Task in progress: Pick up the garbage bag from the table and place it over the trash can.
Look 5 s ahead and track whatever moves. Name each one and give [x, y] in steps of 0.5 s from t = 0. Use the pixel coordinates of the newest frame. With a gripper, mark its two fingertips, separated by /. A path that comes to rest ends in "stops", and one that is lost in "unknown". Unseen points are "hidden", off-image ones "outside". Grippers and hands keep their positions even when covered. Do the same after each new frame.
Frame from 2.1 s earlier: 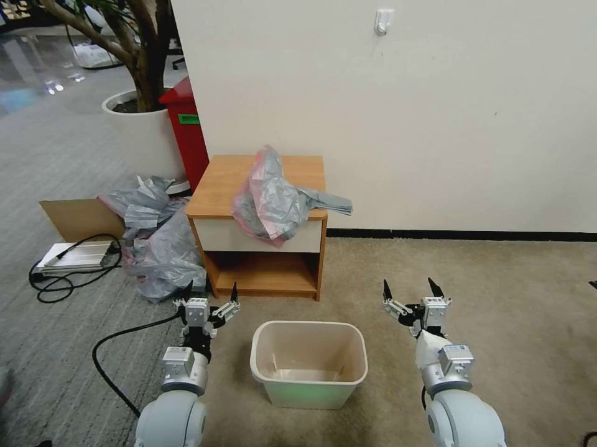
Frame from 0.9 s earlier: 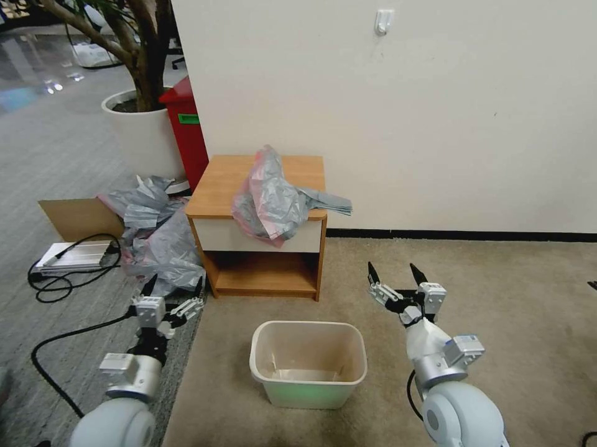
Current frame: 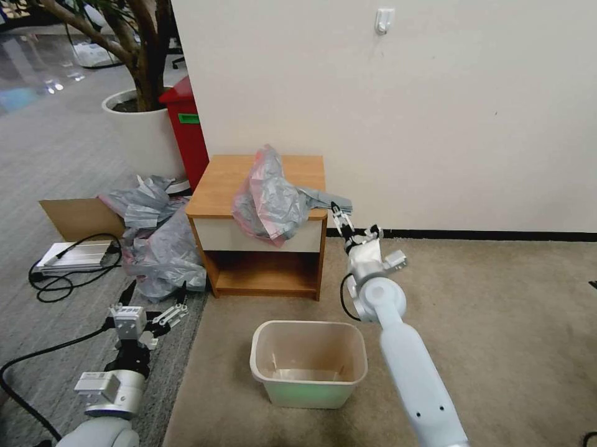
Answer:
gray garbage bag with pink trim: [280, 198] [280, 198] [279, 198] [278, 200] [273, 259] [266, 329] [257, 341] [257, 347] [259, 352] [261, 352] [271, 343]
robot's left gripper: [137, 281]/[186, 281] [136, 286]/[185, 285] [139, 287]/[187, 286] [137, 288]/[186, 287] [136, 290]/[185, 288] [137, 292]/[185, 289] [142, 292]/[190, 290] [148, 294]/[195, 292] [152, 292]/[199, 291] [158, 291]/[204, 291] [210, 296]/[250, 306]
robot's right gripper: [343, 225]/[332, 203] [334, 207]/[326, 188] [333, 198]/[330, 191] [333, 196]/[333, 196] [327, 232]/[327, 231] [330, 305]/[330, 305] [319, 342]/[319, 342] [326, 343]/[326, 342] [331, 349]/[318, 343] [362, 356]/[327, 342] [373, 339]/[335, 323]

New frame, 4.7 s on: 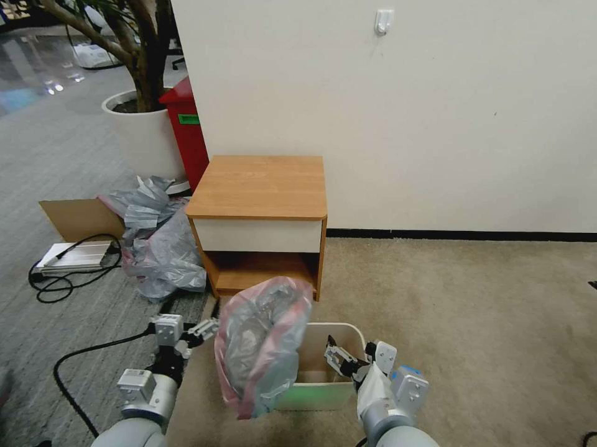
gray garbage bag with pink trim: [264, 345] [275, 342] [274, 343] [272, 346] [270, 350] [277, 352] [277, 354] [270, 343] [263, 329] [258, 319] [251, 311]
beige plastic trash can: [309, 365] [309, 365] [309, 365] [309, 365] [309, 365] [309, 365] [307, 369] [298, 356] [284, 340] [271, 330] [262, 324]
robot's left gripper: [175, 295]/[219, 297] [204, 269]/[248, 282] [253, 306]/[290, 308] [240, 323]/[277, 321] [233, 334]/[270, 333] [247, 343]/[278, 343] [258, 345]/[271, 346] [258, 345]/[260, 345] [233, 295]/[235, 296] [228, 295]/[230, 295] [225, 292]/[227, 292]
robot's right gripper: [369, 354]/[330, 338] [381, 324]/[343, 306] [398, 311]/[362, 290] [414, 316]/[378, 291] [431, 325]/[395, 298] [432, 327]/[395, 301] [434, 326]/[396, 300] [425, 326]/[387, 300] [320, 318]/[284, 307] [287, 328]/[248, 322] [285, 315]/[260, 311]

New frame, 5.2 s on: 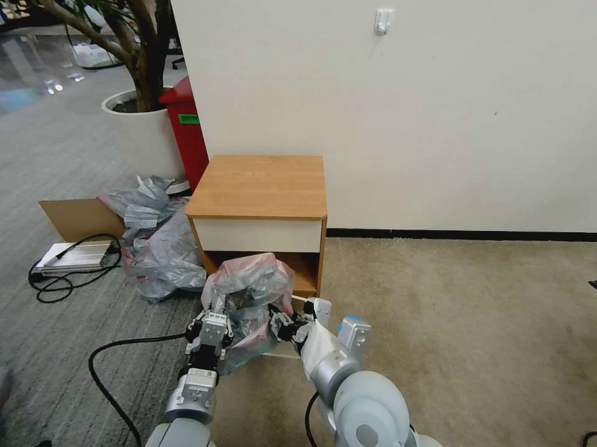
gray garbage bag with pink trim: [247, 308] [250, 304] [263, 303] [275, 304] [277, 307] [275, 306] [273, 302] [273, 302] [279, 306] stops
beige plastic trash can: [259, 323] [261, 318] [262, 316] [274, 315] [278, 313] [271, 310] [266, 307] [266, 308] [271, 311] stops
robot's left gripper: [222, 291]/[224, 291] [214, 291]/[216, 292] [207, 295]/[209, 295] [220, 297]/[222, 297] [225, 292]/[226, 292] [216, 295]/[217, 295] [214, 297]/[216, 296] [213, 293]/[215, 292] [218, 292]/[220, 292] [221, 294]/[222, 293] [220, 297]/[221, 296]
robot's right gripper: [284, 310]/[269, 307] [290, 296]/[290, 296] [324, 285]/[324, 285] [346, 282]/[345, 282] [352, 302]/[351, 302] [382, 298]/[362, 297] [395, 305]/[357, 292] [346, 327]/[310, 312] [340, 335]/[304, 322] [331, 330]/[302, 320] [327, 323]/[316, 320]

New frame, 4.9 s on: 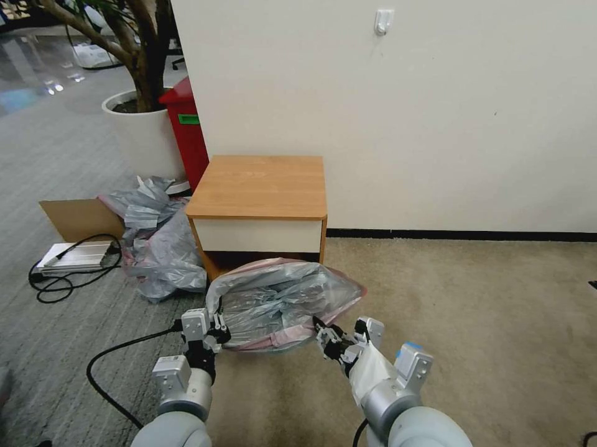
robot's left gripper: [220, 296]/[221, 296] [216, 302]/[218, 302] [206, 303]/[207, 302] [212, 302]/[213, 302] [213, 301]/[214, 301] [213, 301]/[214, 301] [211, 297]/[213, 297] stops
robot's right gripper: [327, 324]/[314, 320] [324, 320]/[323, 319] [329, 316]/[322, 315] [326, 321]/[315, 318] [320, 327]/[309, 324] [319, 327]/[318, 327] [330, 313]/[310, 311] [332, 330]/[302, 327] [334, 340]/[305, 330] [330, 330]/[309, 322] [320, 331]/[320, 331]

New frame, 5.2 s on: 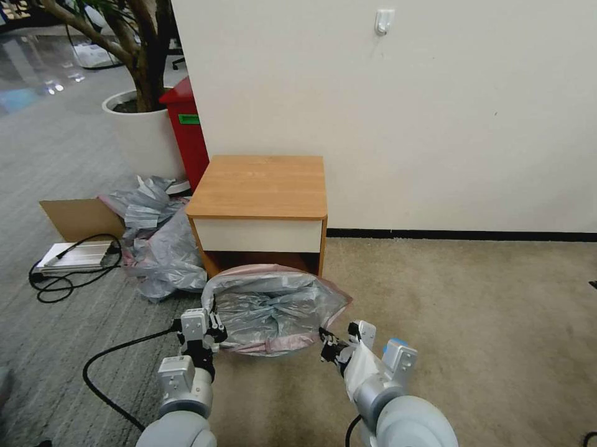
gray garbage bag with pink trim: [271, 309] [271, 304] [282, 302] [279, 305] [281, 307] [284, 304] [290, 306] [297, 310] [296, 310] [280, 313] [280, 322]
beige plastic trash can: [268, 312] [267, 308] [275, 308] [273, 311] [275, 312] [277, 309] [285, 312] [295, 315] [295, 312] [280, 314] [280, 324]
robot's left gripper: [213, 294]/[214, 294] [213, 296]/[214, 295] [226, 306]/[227, 305] [223, 308]/[224, 308] [227, 309]/[228, 308] [229, 306]/[230, 305] [231, 307]/[231, 306] [244, 313]/[245, 313] [255, 315]/[256, 314] [233, 306]/[234, 306] [228, 306]/[229, 306]
robot's right gripper: [321, 330]/[321, 330] [325, 331]/[325, 331] [349, 321]/[346, 320] [381, 298]/[355, 294] [380, 290]/[343, 286] [372, 290]/[343, 285] [354, 288]/[344, 285] [358, 280]/[358, 280] [366, 285]/[366, 284] [379, 285]/[361, 284] [333, 279]/[314, 301]

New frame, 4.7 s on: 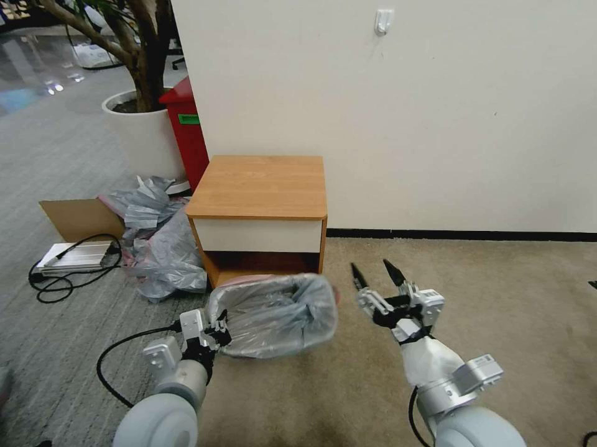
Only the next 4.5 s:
gray garbage bag with pink trim: [271, 316] [285, 327] [299, 338] [314, 347] [315, 348] [311, 357] [310, 369] [310, 372] [309, 361] [311, 358]
beige plastic trash can: [271, 317] [285, 328] [299, 340] [314, 351] [315, 352] [311, 359] [310, 371] [310, 374] [309, 365] [311, 362]
robot's left gripper: [225, 310]/[226, 309] [238, 307]/[240, 308] [250, 314]/[252, 314] [266, 318]/[267, 318] [269, 324]/[271, 324] [263, 338]/[264, 338] [265, 357]/[266, 357] [256, 357]/[275, 356] [243, 350]/[281, 348] [198, 302]/[241, 306]
robot's right gripper: [385, 265]/[355, 268] [310, 295]/[304, 309] [307, 326]/[307, 326] [310, 341]/[310, 341] [303, 345]/[303, 346] [318, 307]/[313, 312] [329, 302]/[303, 321] [336, 301]/[298, 329] [336, 302]/[297, 329] [396, 306]/[354, 310]

